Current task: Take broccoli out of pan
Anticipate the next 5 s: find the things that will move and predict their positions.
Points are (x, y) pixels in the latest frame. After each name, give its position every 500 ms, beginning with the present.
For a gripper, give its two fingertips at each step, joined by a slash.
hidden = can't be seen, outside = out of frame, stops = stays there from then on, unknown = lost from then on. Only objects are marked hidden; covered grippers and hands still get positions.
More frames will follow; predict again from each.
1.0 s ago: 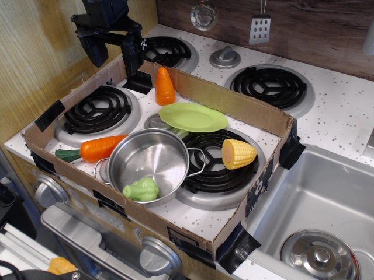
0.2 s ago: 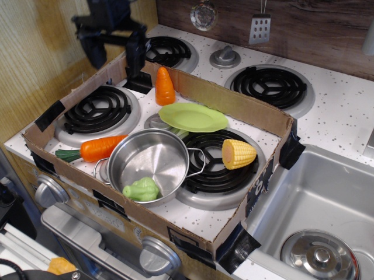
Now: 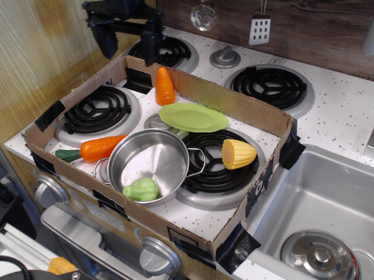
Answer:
green toy broccoli: (141, 191) (141, 191) (141, 191) (141, 191) (141, 191) (144, 192) (150, 190) (152, 173) (131, 116) (110, 104) (99, 106)
black robot gripper: (109, 58)/(150, 65) (124, 101)/(173, 104) (134, 142)/(188, 141) (132, 161)/(184, 157) (130, 181)/(181, 174) (125, 194)/(173, 185) (131, 197)/(170, 187) (134, 179)/(173, 171) (116, 124)/(154, 117) (96, 108)/(131, 109) (85, 107)/(119, 111)

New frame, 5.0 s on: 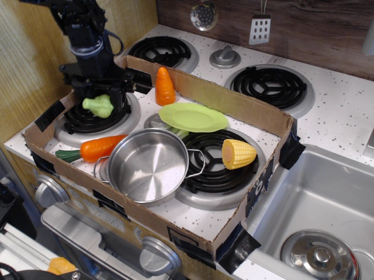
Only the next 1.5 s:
black robot gripper: (85, 107)/(119, 111) (85, 89)/(121, 96) (95, 62)/(132, 68) (116, 54)/(154, 61)

